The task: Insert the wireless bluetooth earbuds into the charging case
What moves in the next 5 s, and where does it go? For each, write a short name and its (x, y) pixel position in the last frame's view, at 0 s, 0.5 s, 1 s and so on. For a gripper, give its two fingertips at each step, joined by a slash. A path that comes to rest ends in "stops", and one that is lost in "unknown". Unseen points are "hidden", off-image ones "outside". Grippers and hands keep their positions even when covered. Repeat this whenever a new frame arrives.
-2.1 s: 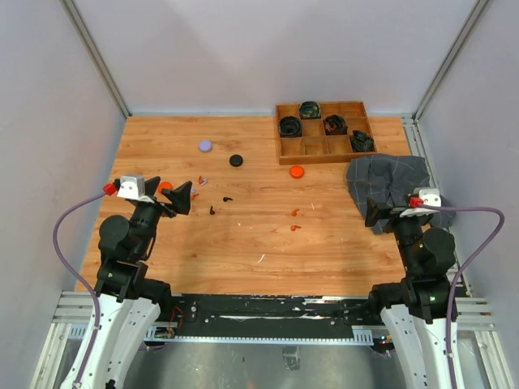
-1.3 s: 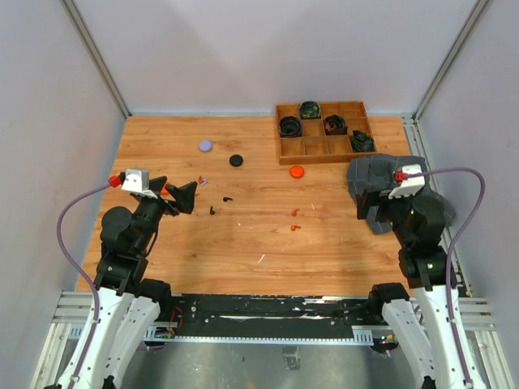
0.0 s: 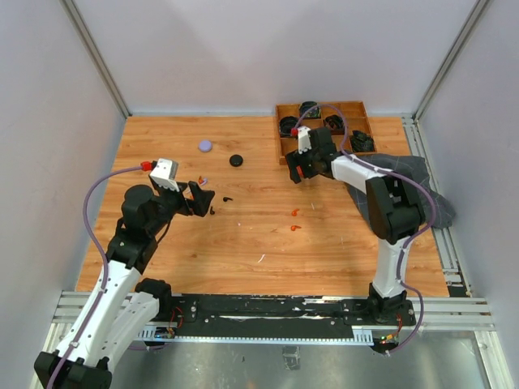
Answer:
orange charging case: (297, 172) hidden hidden hidden hidden (239, 216) (240, 218) (240, 213) (239, 199) (239, 192) (241, 189)
robot's left gripper: (188, 184)/(214, 191) (190, 185)/(216, 192) (198, 188)/(221, 196) (216, 194)/(234, 201) (233, 205)/(242, 209) (242, 213)/(246, 214) (246, 213)/(248, 213) (244, 210)/(246, 210) (234, 194)/(236, 194) (237, 188)/(238, 188) (239, 184)/(240, 184)
robot's right gripper: (291, 178)/(309, 169) (289, 177)/(301, 171) (283, 190)/(294, 182) (265, 205)/(270, 191) (252, 224)/(253, 208) (250, 222)/(250, 206) (244, 225)/(244, 209) (246, 226)/(248, 197) (250, 216)/(260, 189) (247, 200)/(257, 185) (245, 193)/(246, 187)

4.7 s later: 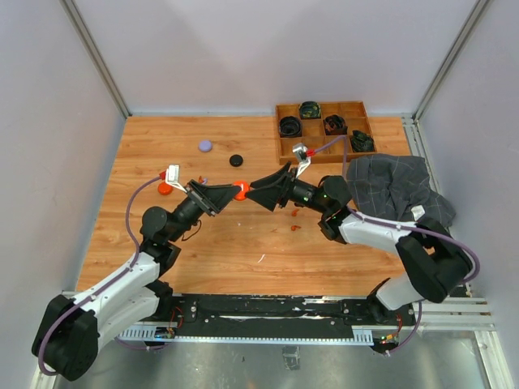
orange charging case: (241, 190) (241, 188) (242, 188) (243, 193) (252, 200) (262, 208) (266, 215) (265, 219) (262, 219) (258, 212) (256, 204)
robot's left gripper: (238, 185)/(239, 185) (238, 183)/(239, 183) (240, 183)/(241, 183) (239, 188)/(240, 189) (236, 183)/(245, 192) (249, 194)/(256, 208) (261, 209)/(262, 219) (263, 215)/(263, 223) (263, 218)/(263, 222) (257, 209)/(259, 215) (255, 201)/(256, 207)
robot's right gripper: (246, 192)/(250, 184) (246, 193)/(245, 187) (245, 190)/(245, 187) (247, 194)/(246, 192) (253, 201)/(253, 198) (265, 209)/(265, 205) (271, 218)/(271, 213) (266, 221)/(266, 215) (265, 221)/(265, 216) (267, 217)/(269, 204) (260, 208)/(262, 196)

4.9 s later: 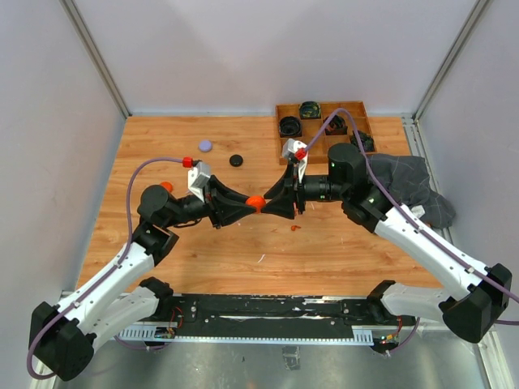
orange charging case: (255, 203) (256, 207) (257, 211) (258, 214) (258, 216) (257, 216) (256, 216) (257, 217) (254, 214) (244, 202) (231, 194)
robot's left gripper: (255, 201)/(256, 207) (255, 202)/(256, 207) (255, 205)/(257, 218) (257, 212)/(258, 226) (257, 216)/(258, 223) (257, 217)/(258, 222) (257, 216)/(257, 222) (256, 222)/(256, 228) (252, 217)/(253, 222) (243, 205)/(246, 211) (230, 195)/(234, 200)
robot's right gripper: (261, 209)/(263, 198) (258, 205)/(258, 200) (260, 209)/(260, 203) (261, 216)/(261, 210) (260, 216)/(260, 210) (259, 216)/(260, 210) (258, 218)/(258, 207) (260, 211)/(262, 199) (265, 209)/(270, 193) (284, 220)/(293, 207) (289, 230)/(299, 219)

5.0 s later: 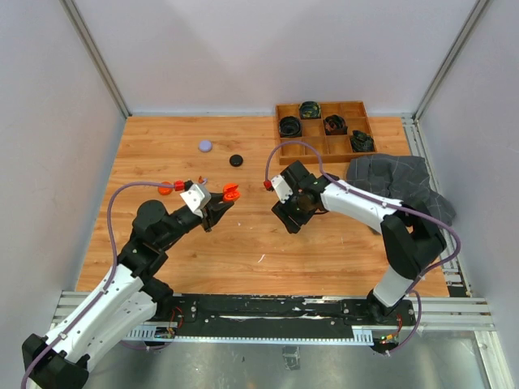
orange charging case: (230, 193) (230, 192) (230, 192) (229, 192) (229, 191) (229, 192) (233, 192) (243, 190) stops
robot's left gripper: (229, 195)/(233, 201) (228, 195)/(232, 200) (228, 195)/(232, 200) (227, 194)/(231, 199) (227, 194)/(231, 199) (227, 194)/(231, 199) (230, 195)/(234, 201) (244, 192)/(247, 198) stops
robot's right gripper: (290, 231)/(300, 220) (289, 237)/(299, 227) (290, 236)/(298, 230) (291, 229)/(299, 226) (291, 227)/(300, 225) (291, 229)/(297, 228) (292, 218)/(296, 217) (289, 193)/(293, 191) (267, 184)/(270, 181) (250, 189)/(253, 185) (244, 191)/(247, 187)

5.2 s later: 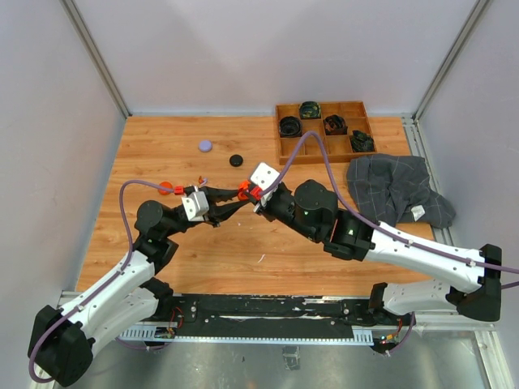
orange charging case: (247, 190) (247, 193) (247, 192) (241, 183) (228, 175) (227, 182) stops
orange earbud: hidden hidden hidden (241, 185) (229, 178) (228, 184) stops
robot's left gripper: (247, 192)/(249, 199) (248, 194)/(251, 201) (248, 194)/(251, 201) (240, 184)/(243, 190) (225, 178)/(230, 183) (225, 184)/(230, 189) stops
robot's right gripper: (244, 190)/(247, 185) (246, 195)/(248, 191) (245, 201)/(252, 190) (270, 199)/(281, 184) (292, 204)/(304, 194) (286, 211)/(297, 204) (284, 216)/(296, 209) (286, 222)/(296, 216) (289, 218)/(297, 213) stops

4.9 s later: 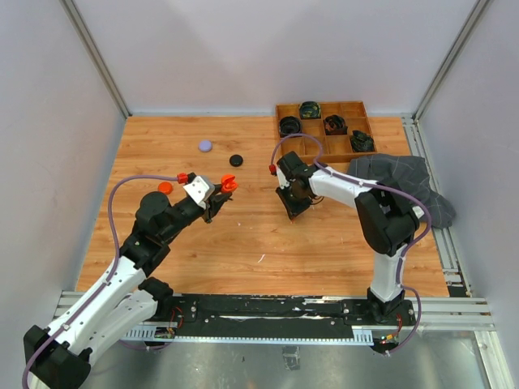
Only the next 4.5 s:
orange charging case: (229, 183) (231, 186) (237, 186) (245, 190) (250, 193) (248, 194) stops
orange earbud: (230, 186) (232, 188) (238, 188) (244, 192) (249, 195) (247, 196) stops
orange earbud: (292, 220) (289, 209) hidden hidden hidden (252, 197) stops
robot's left gripper: (227, 186)/(231, 191) (229, 188)/(234, 193) (235, 188)/(239, 194) (243, 192)/(246, 198) (248, 195)/(251, 202) (249, 196)/(251, 203) (248, 197)/(250, 204) (248, 197)/(250, 203) (247, 196)/(249, 203) (245, 193)/(247, 200)
robot's right gripper: (290, 218)/(294, 216) (288, 206)/(291, 204) (280, 189)/(283, 186) (265, 191)/(268, 186) (254, 190)/(256, 185) (251, 193)/(253, 188) (250, 195)/(253, 190) (249, 198)/(251, 193) (249, 203)/(252, 193) (248, 213)/(258, 188)

